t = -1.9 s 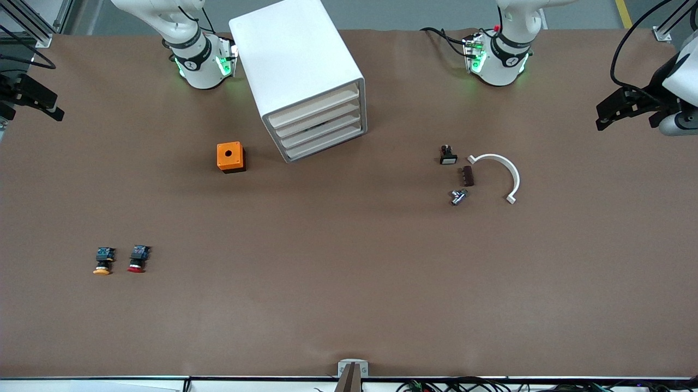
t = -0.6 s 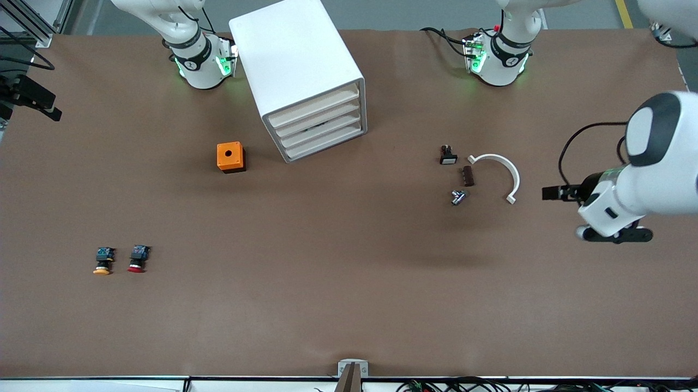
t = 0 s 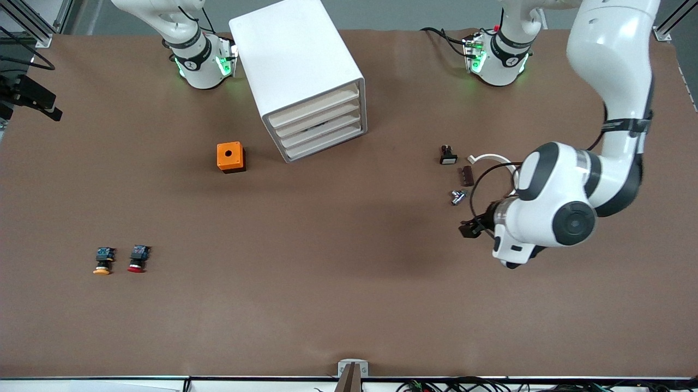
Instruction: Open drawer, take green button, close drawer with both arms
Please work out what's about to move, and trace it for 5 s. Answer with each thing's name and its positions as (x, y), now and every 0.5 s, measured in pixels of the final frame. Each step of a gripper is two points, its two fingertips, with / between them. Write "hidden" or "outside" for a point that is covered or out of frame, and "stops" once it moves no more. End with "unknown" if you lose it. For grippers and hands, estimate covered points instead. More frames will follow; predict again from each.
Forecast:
white drawer: (309, 102) (309, 102) (309, 102) (309, 102) (309, 102) (309, 103) (311, 107) (316, 118) (326, 141) (328, 147) (328, 147)
green push button: hidden hidden hidden hidden hidden hidden hidden (322, 136) (333, 157) (335, 163) (335, 163)
robot's left gripper: (465, 223)/(492, 205) (403, 212)/(414, 183) (367, 187)/(367, 160) (337, 166)/(334, 145) (325, 146)/(322, 132) (324, 137)/(320, 126) (321, 130)/(320, 126) (329, 146)/(328, 142) (342, 169)/(341, 165) (353, 187)/(351, 173) (382, 217)/(377, 191)
robot's right gripper: (13, 116)/(59, 117) (13, 116)/(59, 117) (14, 115)/(60, 116) (14, 115)/(60, 116) (14, 115)/(60, 116) (14, 115)/(60, 116) (14, 115)/(60, 116) (13, 115)/(59, 116) (8, 113)/(54, 115) (33, 142)/(75, 144) (56, 162)/(94, 170)

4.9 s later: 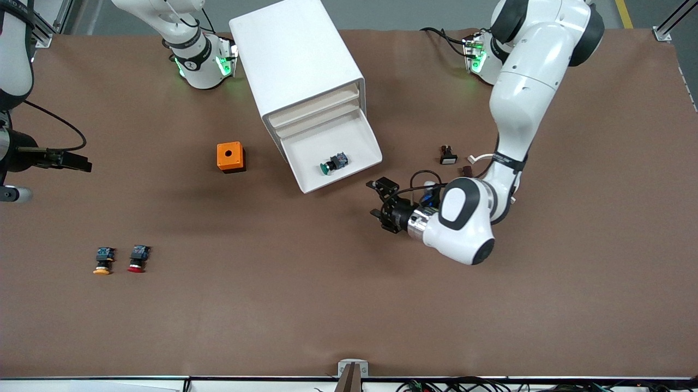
green push button: (335, 163) (335, 163) (335, 163) (335, 163) (335, 163) (335, 163) (335, 163) (336, 163) (318, 181) (272, 205) (220, 228)
robot's left gripper: (372, 209)/(368, 184) (404, 231)/(402, 201) (430, 230)/(428, 196) (438, 232)/(438, 197) (443, 233)/(450, 198) (446, 232)/(462, 202) (454, 231)/(476, 205) (452, 225)/(478, 204) (426, 225)/(451, 207) (382, 213)/(409, 200) (351, 197)/(376, 184)
robot's right gripper: (49, 164)/(89, 167) (118, 152)/(151, 170) (221, 144)/(245, 169) (298, 137)/(315, 162) (318, 148)/(332, 173) (327, 152)/(341, 175) (331, 151)/(343, 170) (335, 156)/(342, 166) (318, 175)/(327, 184) (258, 212)/(272, 216) (200, 229)/(214, 232)

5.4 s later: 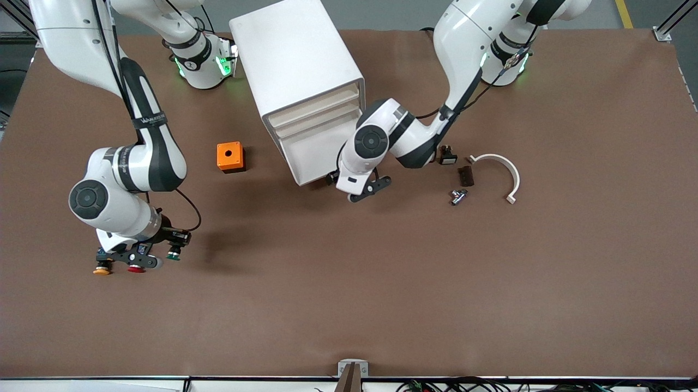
white drawer: (324, 138) (312, 112) (309, 102) stops
robot's left gripper: (333, 179)/(357, 166) (317, 158)/(341, 144) (310, 147)/(333, 134) (317, 166)/(340, 151) (387, 230)/(408, 208) (496, 227)/(524, 205) (564, 195)/(601, 180) (604, 147)/(648, 139) (593, 133)/(639, 127) (580, 131)/(625, 127) (566, 129)/(611, 127)
robot's right gripper: (172, 238)/(185, 241) (164, 246)/(177, 248) (168, 248)/(180, 251) (171, 248)/(183, 250) (157, 249)/(186, 252) (123, 230)/(154, 232) (82, 187)/(118, 188) (69, 168)/(107, 169) (60, 170)/(102, 170) (34, 163)/(80, 164) (33, 139)/(77, 143)

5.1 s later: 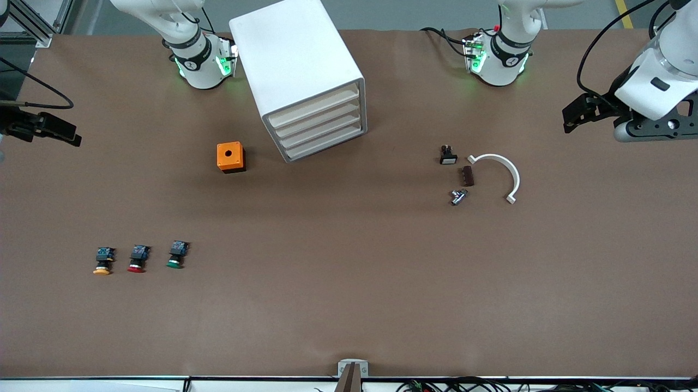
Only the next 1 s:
robot's left gripper: (566, 130)/(611, 127) (565, 132)/(610, 130) (585, 131)/(631, 129)
robot's right gripper: (34, 138)/(78, 142) (25, 134)/(71, 134) (28, 124)/(73, 123)

